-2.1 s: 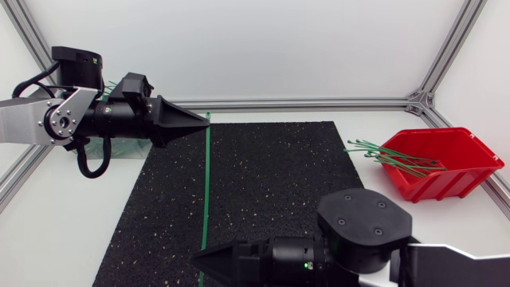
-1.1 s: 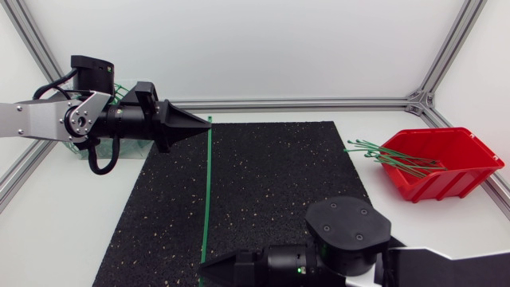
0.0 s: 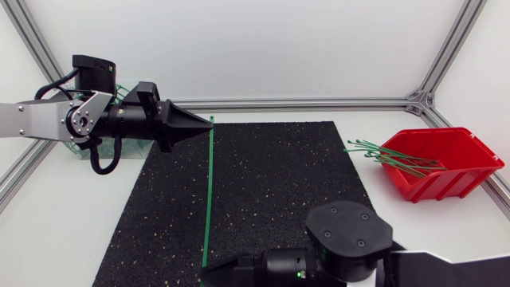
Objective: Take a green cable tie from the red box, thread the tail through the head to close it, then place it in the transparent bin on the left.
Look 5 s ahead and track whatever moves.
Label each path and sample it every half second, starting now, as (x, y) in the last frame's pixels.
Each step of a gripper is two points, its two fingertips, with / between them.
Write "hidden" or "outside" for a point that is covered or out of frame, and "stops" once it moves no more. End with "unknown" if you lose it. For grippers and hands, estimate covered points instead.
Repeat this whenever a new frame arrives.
green cable tie: (209, 206) (209, 197) (215, 191) (222, 196) (221, 210) (215, 224) (218, 226) (218, 212) (221, 191) (226, 185) (228, 185)
robot's left gripper: (214, 129)/(214, 129) (214, 127)/(214, 127) (213, 130)/(213, 130) (218, 137)/(218, 137) (222, 148)/(222, 148) (220, 157)/(220, 157) (215, 174)/(215, 174) (220, 154)/(220, 154) (214, 134)/(214, 134) (214, 134)/(214, 134) (221, 140)/(221, 140)
robot's right gripper: (199, 273)/(197, 274) (200, 257)/(200, 257) (201, 235)/(201, 235) (207, 253)/(207, 253) (201, 250)/(201, 250) (196, 245)/(196, 245) (189, 231)/(189, 231) (173, 188)/(173, 188) (177, 156)/(177, 156) (192, 144)/(192, 144) (194, 150)/(194, 150)

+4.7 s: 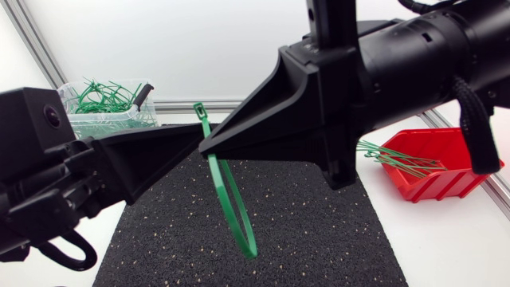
green cable tie: (226, 185) (229, 186) (232, 186) (232, 186) (237, 190) (240, 192) (241, 193) (247, 194) stops
robot's left gripper: (213, 130)/(213, 130) (222, 142)/(222, 142) (221, 139)/(221, 139) (220, 140)/(220, 140) (231, 151)/(231, 152) (234, 153)/(234, 153) (234, 155)/(234, 156) stops
robot's right gripper: (194, 152)/(194, 152) (193, 147)/(193, 147) (199, 149)/(199, 149) (200, 151)/(200, 151) (206, 139)/(206, 139) (212, 138)/(212, 138) (214, 140)/(214, 140) (218, 145)/(224, 156) (231, 136)/(236, 148) (240, 107)/(245, 119) (217, 119)/(225, 134)

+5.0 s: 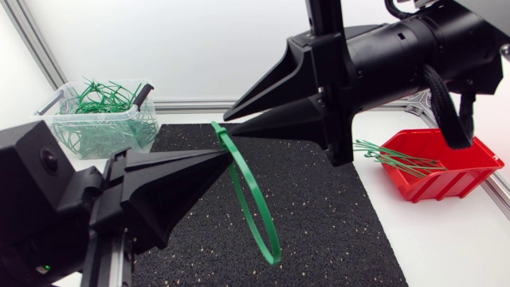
green cable tie: (250, 195) (250, 195) (251, 197) (252, 206) (249, 212) (236, 207) (227, 206) (203, 189) (138, 123) (124, 116) (109, 109)
robot's left gripper: (233, 157)/(233, 157) (233, 157)/(233, 158) (233, 158)/(234, 158) (235, 160)/(235, 160) (241, 176)/(241, 176) (237, 179)/(237, 179) (233, 181)/(233, 181) (196, 176)/(196, 176) (99, 84)/(99, 84) (62, 32)/(63, 32) (76, 71)/(101, 71)
robot's right gripper: (217, 119)/(225, 134) (203, 121)/(212, 137) (196, 120)/(206, 137) (203, 132)/(205, 134) (219, 147)/(219, 147) (222, 161)/(222, 161) (230, 158)/(237, 168) (253, 154)/(286, 176) (286, 145)/(325, 154) (307, 142)/(348, 149) (311, 146)/(352, 152)

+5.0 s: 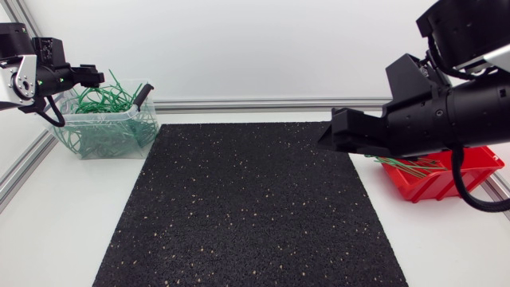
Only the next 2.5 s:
robot's left gripper: (76, 71)/(101, 71) (54, 52)/(95, 55) (41, 89)/(87, 92) (43, 133)/(92, 138) (52, 162)/(100, 166) (59, 179)/(105, 180)
robot's right gripper: (311, 146)/(352, 152) (350, 122)/(393, 125) (413, 126)/(464, 124) (434, 137)/(492, 135) (411, 162)/(461, 160) (398, 174)/(444, 172)

